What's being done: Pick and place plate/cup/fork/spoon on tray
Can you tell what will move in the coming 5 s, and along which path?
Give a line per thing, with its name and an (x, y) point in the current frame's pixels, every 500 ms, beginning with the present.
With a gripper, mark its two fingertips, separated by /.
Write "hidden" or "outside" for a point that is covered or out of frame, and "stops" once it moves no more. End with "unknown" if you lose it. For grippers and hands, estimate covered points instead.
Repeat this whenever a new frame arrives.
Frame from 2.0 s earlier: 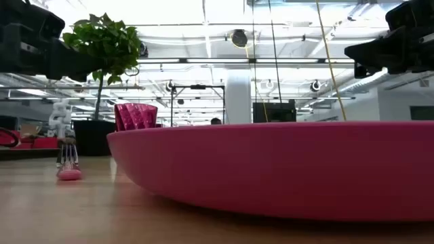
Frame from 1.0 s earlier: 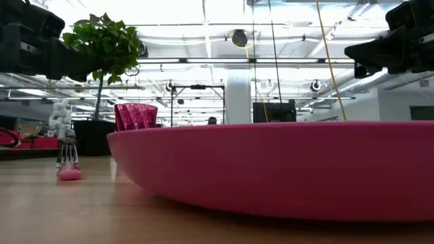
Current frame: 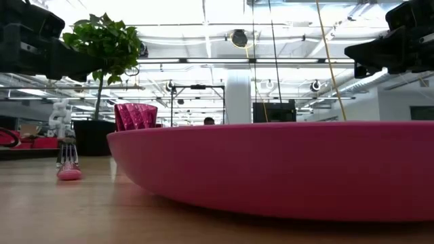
robot's left gripper: (106, 65)/(104, 65) (106, 65)/(104, 65) (106, 65)/(104, 65) (106, 65)/(104, 65) (106, 64)/(105, 63) (107, 58)/(105, 57) (106, 33)/(105, 32) outside outside (161, 16)/(159, 14) (149, 72)/(148, 72)
robot's right gripper: (349, 66)/(349, 66) (349, 66)/(349, 66) (349, 66)/(349, 66) (349, 55)/(349, 55) outside outside outside outside (300, 65)/(300, 65) (302, 68)/(302, 68) (298, 64)/(298, 64)

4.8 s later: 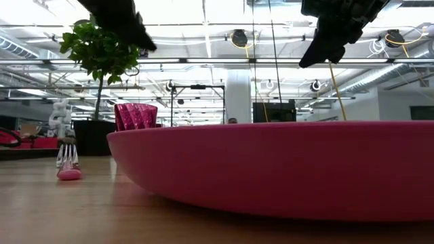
pink faceted cup: (136, 134) (136, 134) (136, 134) (136, 134) (136, 134) (137, 131) (160, 107) (188, 85) (214, 90) (222, 89) (224, 89)
robot's left gripper: (156, 54)/(156, 53) (140, 84)/(141, 83) (136, 91)/(140, 91) (137, 106)/(143, 106) (140, 110)/(143, 110) (142, 115)/(142, 115) (161, 89)/(161, 89) (187, 73)/(187, 73) (206, 83)/(206, 83) (212, 77)/(212, 77) (216, 73)/(215, 74)
robot's right gripper: (301, 67)/(301, 67) (295, 60)/(295, 60) (291, 56)/(291, 56) (285, 49)/(285, 49) (281, 42)/(281, 42) (274, 30)/(274, 30) (253, 11)/(253, 11) (213, 9)/(213, 12) (221, 38)/(221, 37) (231, 54)/(228, 49) (230, 62)/(227, 53)

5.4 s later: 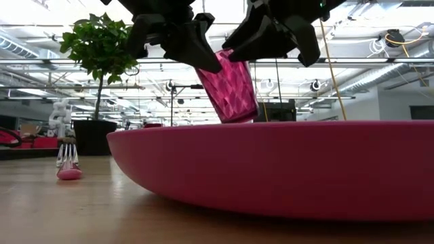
pink faceted cup: (229, 86) (227, 90) (226, 93) (224, 99) (222, 107) (218, 102) (237, 92) (290, 84) (323, 100) (329, 114) (335, 128)
robot's left gripper: (220, 67)/(219, 68) (223, 64)/(221, 65) (222, 64)/(221, 65) (223, 70)/(222, 71) (236, 51)/(234, 54) (227, 46)/(227, 48) (201, 15)/(202, 14) (194, 35)/(195, 35) (210, 54)/(211, 54) (212, 58)/(213, 58) (212, 58)/(213, 58)
robot's right gripper: (232, 70)/(228, 61) (237, 76)/(233, 70) (238, 79)/(235, 74) (237, 87)/(234, 84) (237, 95)/(237, 95) (232, 90)/(232, 90) (246, 78)/(246, 78) (294, 70)/(294, 70) (319, 89)/(319, 89) (328, 111)/(328, 111) (328, 120)/(328, 119)

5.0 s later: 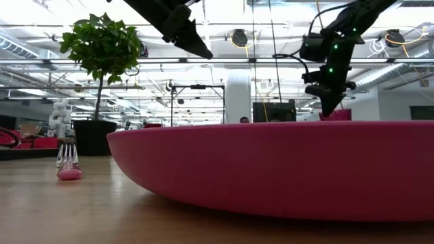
pink plate: (319, 169) (319, 169) (319, 169) (319, 169) (319, 169) (319, 169) (319, 169) (319, 169) (320, 170) (324, 170) (330, 156)
robot's left gripper: (212, 58)/(213, 58) (213, 57)/(214, 57) (213, 57)/(214, 57) (213, 56)/(214, 57) (221, 35)/(221, 35) (222, 8)/(222, 6) outside outside outside stops
robot's right gripper: (328, 120)/(328, 119) (331, 123)/(331, 123) (327, 122)/(329, 121) (322, 105)/(326, 104) (322, 63)/(324, 67) (340, 31)/(330, 41) outside outside outside outside outside

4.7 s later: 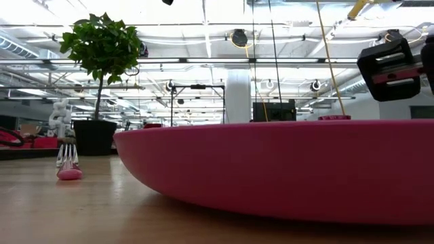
pink plate: (325, 170) (334, 146) (324, 108) (302, 60) (285, 23) (289, 30) (292, 66) (301, 103) (312, 120) (316, 127) (317, 133)
robot's left gripper: outside outside outside outside outside outside outside (211, 7)/(210, 3) (214, 15)/(213, 11) stops
robot's right gripper: outside outside outside outside outside outside (304, 53)/(304, 53) (303, 96)/(303, 96) (304, 109)/(304, 109) (306, 119)/(306, 119) (307, 124)/(307, 124)

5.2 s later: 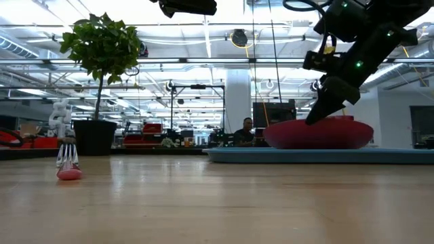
pink plate: (318, 134) (318, 137) (319, 140) (321, 144) (321, 148) stops
robot's left gripper: (215, 12)/(215, 9) (215, 12)/(215, 9) (215, 12)/(215, 9) (216, 12)/(215, 9) (214, 12)/(214, 8) (176, 25)/(177, 17) (104, 87)/(109, 79) (97, 63)/(100, 51) (103, 100)/(112, 92) (66, 152)/(79, 151) (49, 161)/(82, 159)
robot's right gripper: (307, 125)/(307, 125) (308, 131)/(308, 131) (311, 133)/(311, 133) (313, 136)/(314, 134) (310, 123)/(310, 123) (295, 76)/(296, 78) (283, 50)/(283, 53) (285, 52)/(285, 56) (298, 58)/(296, 63) (293, 47)/(291, 51) (287, 36)/(285, 40)

